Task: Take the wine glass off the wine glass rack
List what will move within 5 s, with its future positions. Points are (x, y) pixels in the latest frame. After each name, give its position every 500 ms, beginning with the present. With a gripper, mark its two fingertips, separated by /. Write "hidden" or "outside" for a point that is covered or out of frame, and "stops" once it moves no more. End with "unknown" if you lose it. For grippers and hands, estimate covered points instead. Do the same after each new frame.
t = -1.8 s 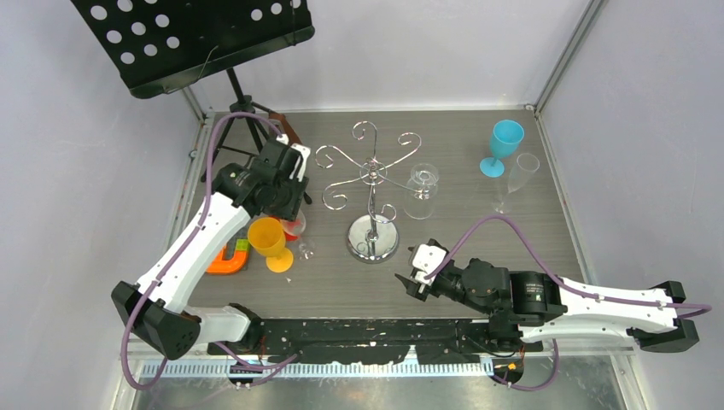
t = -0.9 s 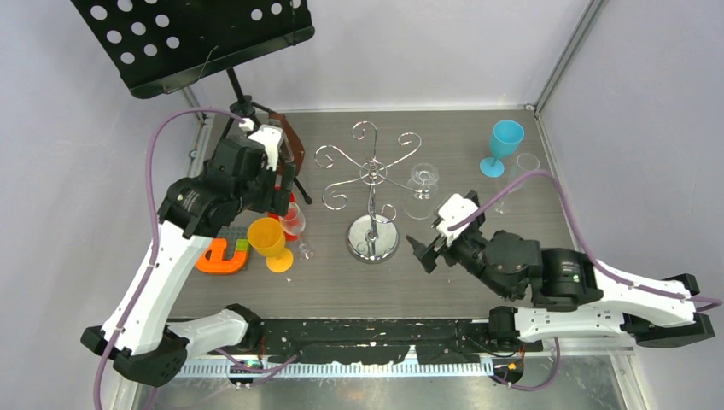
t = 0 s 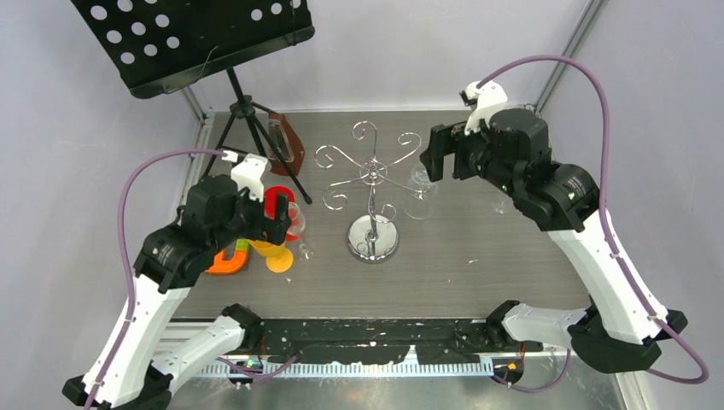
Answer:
robot's left gripper: (252, 208)/(289, 220) (260, 220)/(294, 236) (263, 227)/(295, 245) stops
robot's right gripper: (424, 156)/(461, 145) (430, 151)/(455, 151) (420, 167)/(432, 168) (422, 168)/(431, 169) (424, 169)/(430, 170) (425, 169)/(430, 170) (423, 169)/(427, 170) (424, 169)/(425, 169) (424, 168)/(425, 169) (430, 168)/(431, 169) (434, 173)/(434, 173)

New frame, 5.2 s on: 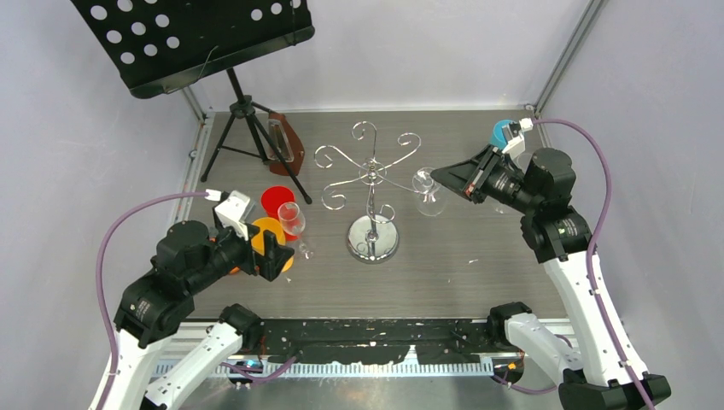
clear wine glass: (430, 193) (429, 194) (419, 195) (415, 189) (414, 179) (420, 171) (439, 175) (448, 197) (441, 220) (423, 241) (396, 254)
robot's right gripper: (433, 174)/(434, 174) (433, 175)/(433, 176) (423, 177)/(423, 178) (417, 169)/(417, 170) (416, 158)/(416, 159) (426, 150)/(427, 151) (447, 157)/(447, 157) (456, 181)/(456, 181) (446, 204)/(447, 204) (418, 233)/(419, 233) (390, 247)/(390, 247)

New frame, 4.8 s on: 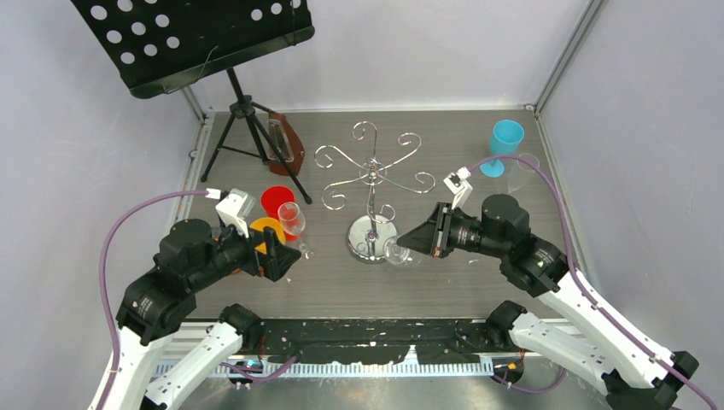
clear wine glass: (403, 251) (382, 259) (361, 259) (342, 256) (327, 252) (319, 246) stops
robot's left gripper: (270, 238)/(300, 251) (281, 248)/(308, 257) (292, 256)/(312, 259) (304, 260)/(318, 258) (309, 262)/(314, 258) (314, 266)/(314, 261) (317, 266)/(314, 261) stops
robot's right gripper: (399, 241)/(400, 241) (378, 260)/(378, 259) (358, 265)/(359, 264) (342, 267)/(343, 266) (330, 278)/(330, 276) (320, 276)/(320, 274) (314, 275)/(314, 273) (312, 275)/(312, 273) (314, 274)/(314, 272) (314, 273)/(314, 271) (315, 279)/(317, 266)

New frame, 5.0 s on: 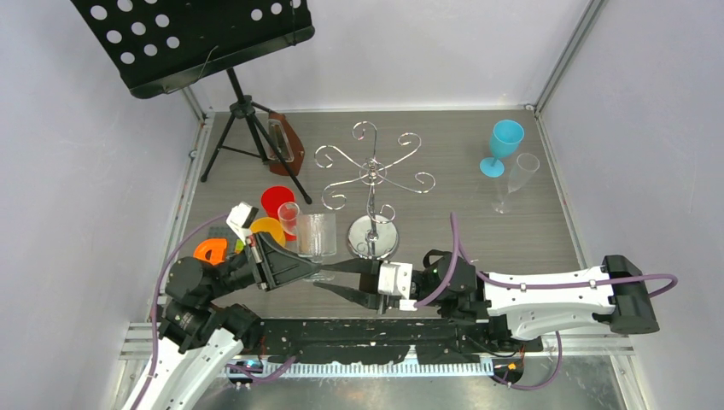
clear wine glass: (317, 246) (321, 255) (322, 272) (323, 290) (320, 300) (317, 310) (316, 312) (314, 315) (322, 318) (373, 305) (423, 263)
robot's left gripper: (320, 264)/(319, 264) (322, 271)/(322, 272) (319, 288)/(319, 290) (314, 307)/(314, 309) (310, 319)/(309, 322) (308, 324)/(307, 326) (307, 325)/(307, 328) (307, 326)/(307, 328) (310, 312)/(306, 334) (308, 295)/(309, 329) (307, 287)/(313, 318)
robot's right gripper: (315, 279)/(317, 265) (325, 275)/(329, 255) (348, 272)/(353, 245) (360, 288)/(361, 256) (355, 318)/(347, 283) (341, 327)/(333, 301) (335, 329)/(328, 313) (329, 325)/(329, 323) (334, 327)/(334, 325) (383, 316)/(383, 314) (423, 268)/(424, 267)

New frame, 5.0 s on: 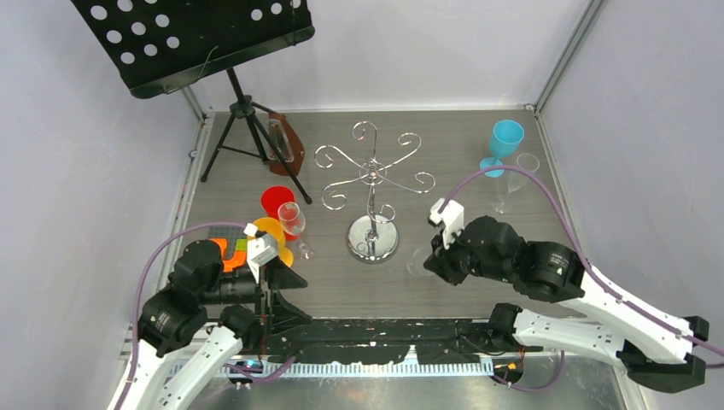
clear wine glass: (428, 259) (464, 241) (492, 231) (504, 230) (511, 229) (515, 226) stops
robot's left gripper: (307, 286)/(313, 317) (305, 283)/(313, 314) (304, 281)/(314, 309) (302, 284)/(312, 313) (300, 286)/(311, 316) (299, 286)/(310, 316) (298, 286)/(309, 317) (296, 283)/(308, 314) (291, 276)/(309, 302) (286, 266)/(308, 287) (262, 240)/(292, 255)
robot's right gripper: (427, 262)/(428, 261) (463, 232)/(464, 232) (488, 225)/(489, 226) (503, 227)/(505, 227) (507, 221)/(508, 222) (509, 218)/(511, 219) (509, 214)/(518, 217) (520, 185)/(539, 192) (513, 163)/(537, 170) (469, 157)/(496, 155) (454, 185)/(487, 175)

